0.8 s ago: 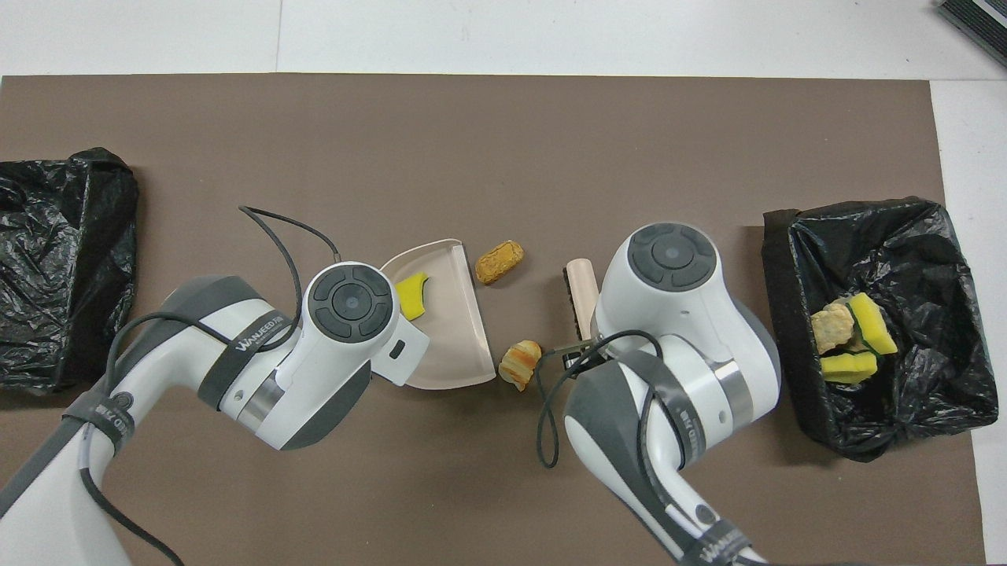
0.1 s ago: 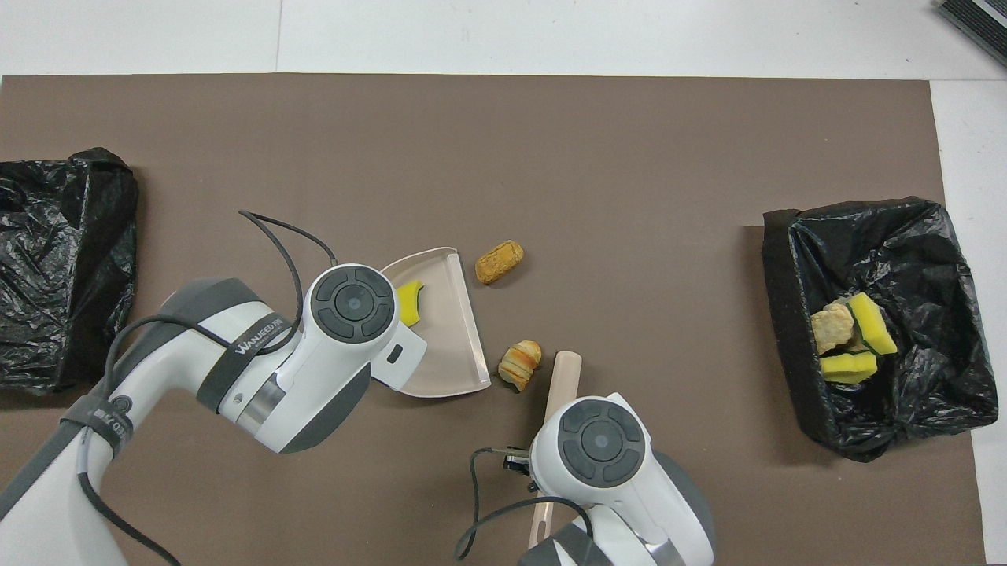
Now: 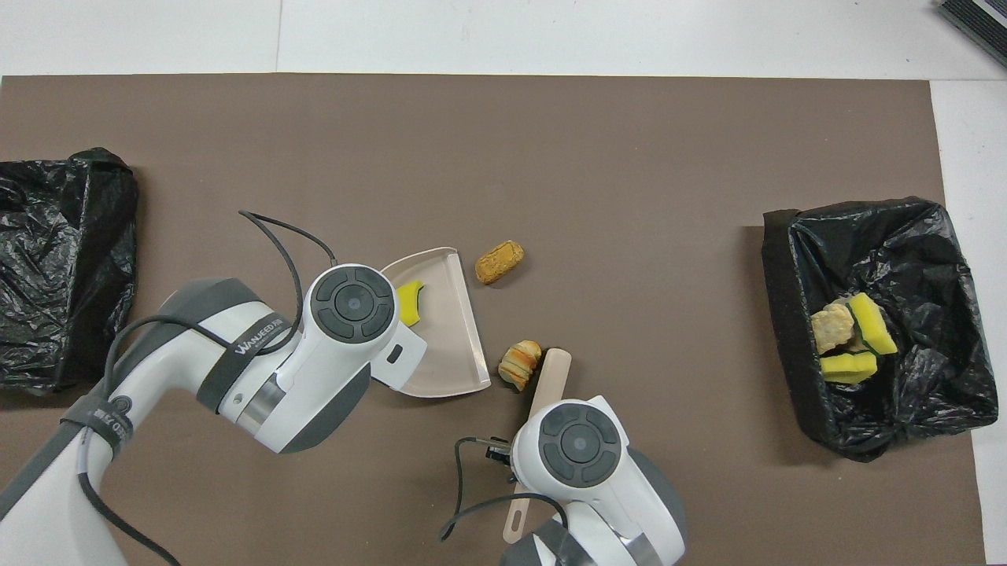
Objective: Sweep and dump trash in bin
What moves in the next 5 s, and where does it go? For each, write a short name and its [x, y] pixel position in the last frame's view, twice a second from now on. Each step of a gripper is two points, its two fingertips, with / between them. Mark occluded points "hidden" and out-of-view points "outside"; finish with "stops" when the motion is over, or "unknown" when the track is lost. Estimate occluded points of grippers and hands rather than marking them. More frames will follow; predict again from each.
beige dustpan: [412, 325] [412, 325] [414, 324] [415, 322] [415, 322] [411, 320] [356, 309] [206, 294] [57, 279] [2, 262] [2, 224]
beige hand brush: [535, 445] [496, 377] [545, 328] [581, 300] [516, 337] [482, 354] [515, 341] [503, 389] [460, 459] [445, 476] [444, 475]
yellow sponge piece: [406, 302] [406, 302] [408, 300] [409, 299] [402, 303] [394, 304] [344, 291] [194, 279] [68, 275] hidden hidden
golden brown nugget: [499, 261] [499, 261] [499, 261] [499, 261] [449, 290] [418, 307] [373, 294] [228, 279] [104, 272] hidden [14, 275]
small striped croissant: [521, 363] [491, 332] [503, 319] [513, 311] [465, 340] [432, 357] [381, 348] [242, 337] [86, 324] hidden hidden
robot's left gripper: [347, 350]/[343, 331] [347, 350]/[343, 330] [350, 347]/[346, 327] [350, 346]/[347, 327] [350, 346]/[347, 327] [349, 345]/[345, 326] [299, 324]/[297, 304] [160, 307]/[159, 285] outside outside outside
robot's right gripper: [540, 466]/[524, 462] [495, 402]/[480, 396] [543, 348]/[527, 346] [599, 313]/[583, 317] [537, 352]/[522, 358] [495, 375]/[480, 380] [547, 345]/[532, 349] [523, 410]/[506, 413] [463, 500]/[446, 502] [458, 501]/[442, 503] [481, 484]/[429, 487]

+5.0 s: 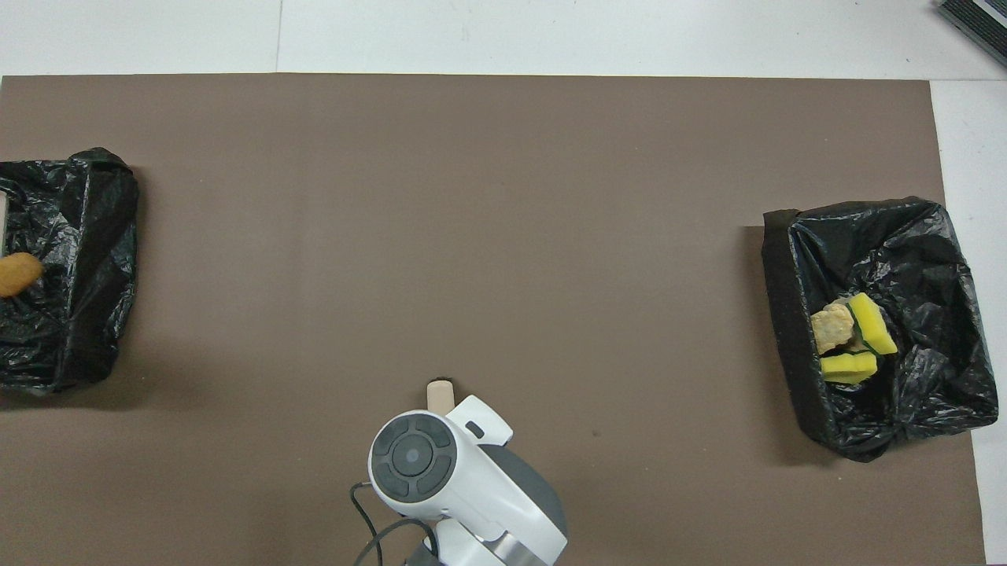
beige dustpan: [2, 223] hidden hidden hidden [19, 247] [122, 259] [305, 269] [419, 251] [435, 238] [433, 247] [433, 247]
golden brown nugget: [14, 275] [44, 308] [46, 310] [46, 310] hidden hidden hidden [46, 310] stops
robot's left gripper: outside outside outside outside outside [3, 273]/outside [263, 316]/[247, 299] [405, 285]/[384, 281] [438, 274]/[418, 273] [447, 276]/[401, 274] [295, 257]/[219, 260]
robot's right gripper: [481, 483]/[429, 487] [569, 387]/[497, 394] [683, 304]/[609, 311] [829, 245]/[754, 254] [973, 234]/[887, 230] [964, 244]/[878, 240] stops

